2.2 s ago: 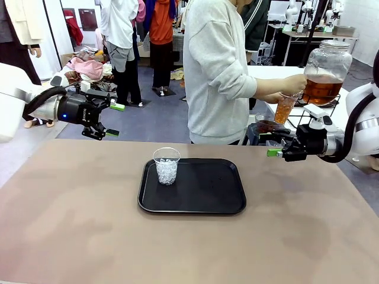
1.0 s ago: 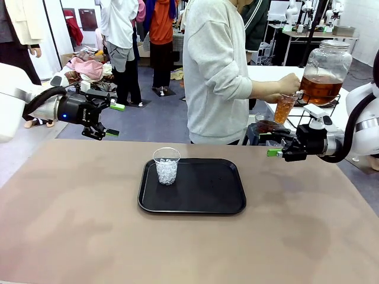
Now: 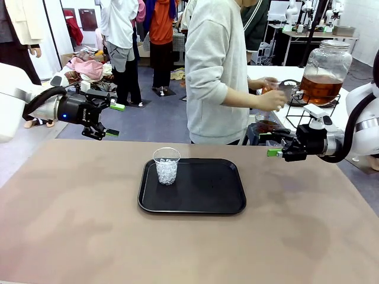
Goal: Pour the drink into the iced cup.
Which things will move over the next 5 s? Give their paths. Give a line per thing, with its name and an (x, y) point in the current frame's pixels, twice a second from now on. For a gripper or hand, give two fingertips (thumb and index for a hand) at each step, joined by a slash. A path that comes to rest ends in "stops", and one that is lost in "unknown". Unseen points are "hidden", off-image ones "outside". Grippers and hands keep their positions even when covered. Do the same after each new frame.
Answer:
plastic cup of amber iced tea: (269, 91) (281, 85) (292, 80) (296, 78) stops
hand on the left: (283, 94)/(287, 101) (270, 105)/(272, 112) (258, 115)/(257, 123) (251, 120)/(250, 128) (248, 122)/(247, 129) (246, 124)/(244, 130) (245, 124)/(244, 131) (236, 125)/(235, 133) (189, 141)/(187, 146) (153, 140)/(150, 146) (149, 140)/(145, 146)
hand on the right: (266, 83)/(278, 82) (280, 79)/(289, 77) (293, 74)/(299, 71) (288, 81)/(294, 79) (272, 97)/(277, 95) (256, 112)/(260, 112) (247, 121)/(249, 121) outside (234, 130)/(237, 133) (223, 132)/(222, 135) (191, 130)/(182, 138)

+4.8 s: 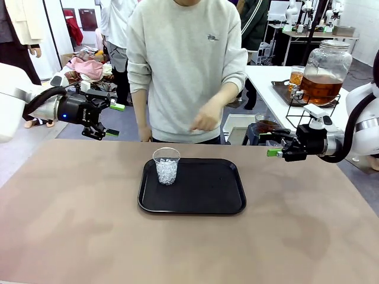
hand on the right: (198, 126)/(190, 130) (179, 137)/(169, 150) (180, 138)/(170, 152) (181, 139)/(172, 153) (181, 139)/(172, 152) (181, 139)/(172, 152) (181, 139)/(171, 152) (181, 139)/(171, 152) stops
robot's left gripper: (123, 110)/(119, 133) (123, 110)/(119, 133) (123, 110)/(119, 133) (123, 110)/(119, 133) (123, 111)/(120, 129) (121, 122)/(121, 129) (121, 121)/(121, 128) (122, 132)/(124, 127) (126, 147)/(130, 135) (126, 148)/(130, 136) (128, 153)/(131, 139)

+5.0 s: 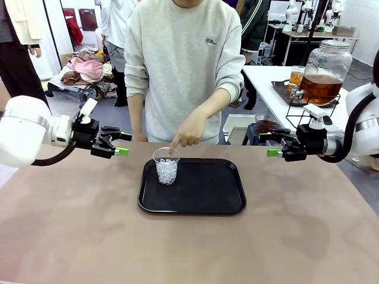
hand on the right: (180, 141)/(170, 154) (181, 142)/(171, 155) (180, 140)/(169, 150) (217, 130)/(221, 133) (218, 138)/(222, 142) (219, 143)/(222, 148) stops
robot's left gripper: (128, 153)/(131, 139) (136, 159)/(138, 144) (141, 163)/(143, 148) (140, 163)/(142, 148) (144, 170)/(147, 155) (147, 172)/(150, 157) (150, 174)/(153, 159) (152, 173)/(156, 158) (155, 172)/(158, 157) (157, 174)/(160, 158) (160, 173)/(162, 158)

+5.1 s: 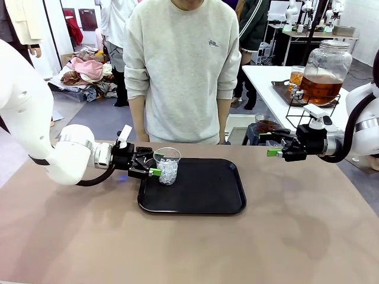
clear plastic cup with ice: (167, 166) (168, 166) (169, 166) (170, 167) (170, 167) (171, 162) (173, 149) (174, 130) (174, 125) stops
hand on the left: (149, 141)/(145, 148) (149, 141)/(145, 148) (149, 141)/(146, 148) (150, 141)/(146, 148) (150, 141)/(146, 148) (149, 141)/(146, 148) (149, 141)/(146, 148) (153, 141)/(149, 148) (161, 141)/(157, 147) (167, 127)/(165, 134) (182, 92)/(179, 100)
hand on the right: (220, 143)/(222, 148) (220, 143)/(222, 148) (220, 143)/(223, 148) (220, 143)/(223, 148) (220, 143)/(223, 148) (220, 143)/(223, 148) (220, 143)/(223, 148) (223, 141)/(225, 146) (229, 138)/(231, 141) (234, 137)/(235, 140) (235, 138)/(236, 141)
robot's left gripper: (160, 173)/(163, 158) (163, 173)/(166, 158) (168, 175)/(171, 160) (171, 175)/(174, 161) (175, 176)/(177, 162) (176, 174)/(178, 162) (178, 156)/(178, 144) (181, 131)/(180, 120) stops

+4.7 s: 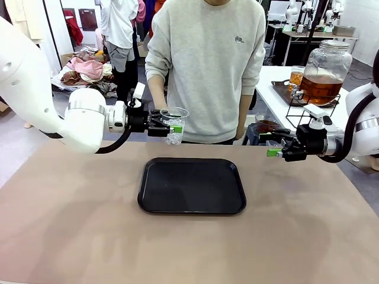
hand on the left: (170, 118)/(168, 127) (189, 75)/(187, 82) (189, 90)/(180, 97) (188, 106)/(172, 112) (188, 113)/(169, 119) (188, 113)/(169, 119) (188, 113)/(169, 119) (188, 113)/(169, 119) (188, 112)/(169, 119) (186, 112)/(168, 119) (185, 112)/(166, 118)
hand on the right: (236, 137)/(237, 140) (234, 138)/(235, 142) (230, 138)/(232, 142) (227, 137)/(228, 142) (227, 138)/(229, 143) (230, 141)/(232, 146) (231, 143)/(233, 147) (232, 143)/(233, 148) (232, 143)/(234, 148) (230, 143)/(232, 148) (228, 142)/(230, 147)
robot's left gripper: (181, 130)/(180, 119) (181, 130)/(180, 119) (181, 130)/(180, 119) (181, 130)/(180, 119) (181, 130)/(180, 119) (181, 130)/(180, 119) (181, 130)/(180, 119) (179, 130)/(178, 118) (168, 135)/(167, 123) (139, 149)/(141, 136) (125, 158)/(128, 142)

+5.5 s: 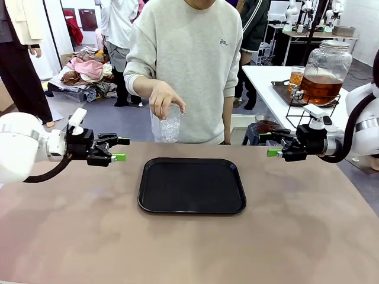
clear plastic cup with ice: (170, 123) (182, 126) (216, 120) (265, 106) (279, 109) (286, 110) stops
hand on the left: (183, 112)/(165, 118) (194, 114)/(179, 121) (228, 109)/(220, 117) (276, 99)/(273, 104) (293, 89)/(293, 94) (302, 82)/(304, 87) (305, 80)/(307, 85) (308, 81)/(307, 88) (310, 83)/(307, 90) (310, 85)/(307, 91) (310, 87)/(306, 93)
hand on the right: (225, 142)/(227, 147) (229, 139)/(233, 143) (239, 128)/(245, 131) (255, 103)/(263, 102) (274, 105)/(284, 103) (280, 107)/(291, 104) stops

